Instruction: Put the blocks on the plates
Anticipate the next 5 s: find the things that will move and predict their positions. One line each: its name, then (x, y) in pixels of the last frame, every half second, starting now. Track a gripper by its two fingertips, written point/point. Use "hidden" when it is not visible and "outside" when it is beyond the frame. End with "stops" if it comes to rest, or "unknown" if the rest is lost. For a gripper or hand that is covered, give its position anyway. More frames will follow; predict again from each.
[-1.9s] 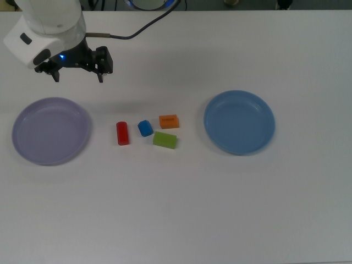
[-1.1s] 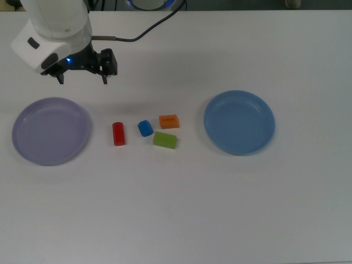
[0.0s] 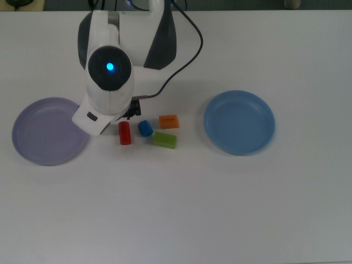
red cylinder block: (125, 133) (122, 133) (123, 133) (123, 133) (121, 134) (95, 130) (75, 132) (65, 136) (66, 138) stops
gripper: (93, 121)/(126, 117) (98, 124)/(130, 120) (107, 133)/(138, 129) (103, 135)/(130, 132) (110, 135)/(121, 134) (95, 132)/(107, 132) (59, 128)/(71, 129) (59, 133)/(72, 134) (46, 130)/(77, 134) (62, 129)/(97, 132) (105, 134)/(139, 133)

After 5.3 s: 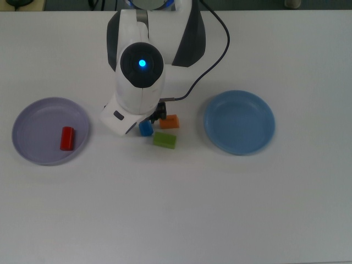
green rectangular block: (165, 140) (165, 140) (165, 140) (165, 140) (165, 140) (165, 141) (174, 140) (203, 135) (225, 130) (228, 133) (229, 133)
gripper: (118, 123)/(151, 121) (136, 122)/(168, 118) (145, 133)/(177, 133) (150, 132)/(182, 136) (151, 136)/(182, 140) (151, 138)/(179, 141) (154, 140)/(177, 143) (194, 133)/(217, 133) (217, 126)/(239, 124) (217, 123)/(245, 120) (178, 116)/(210, 113)

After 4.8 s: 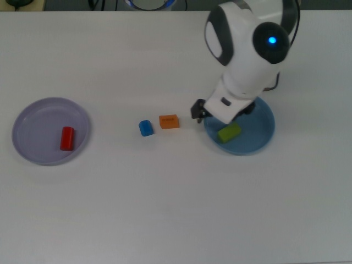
orange block: (169, 122) (169, 122) (169, 122) hidden hidden hidden hidden hidden (227, 107) (225, 110) (223, 113)
gripper: (201, 121)/(232, 118) (155, 109)/(186, 107) (146, 113)/(176, 109) (149, 115)/(179, 110) (155, 117)/(183, 113) (160, 123)/(182, 119) (160, 124)/(177, 121) (172, 121)/(190, 118) (216, 109)/(232, 105) (214, 112)/(229, 109) (210, 113)/(234, 108)

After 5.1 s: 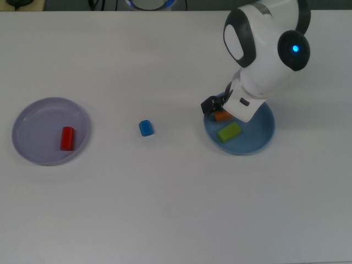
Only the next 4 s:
blue cube block: (146, 128) (146, 128) (146, 128) (146, 128) (138, 127) (97, 123) (36, 117) (41, 121) (43, 121)
gripper: (208, 113)/(235, 107) (143, 115)/(176, 113) (129, 120)/(161, 117) (133, 129)/(156, 126) (138, 129)/(151, 128) (86, 120)/(100, 121) (30, 114)/(43, 118) (31, 118)/(52, 123) outside/(36, 107)

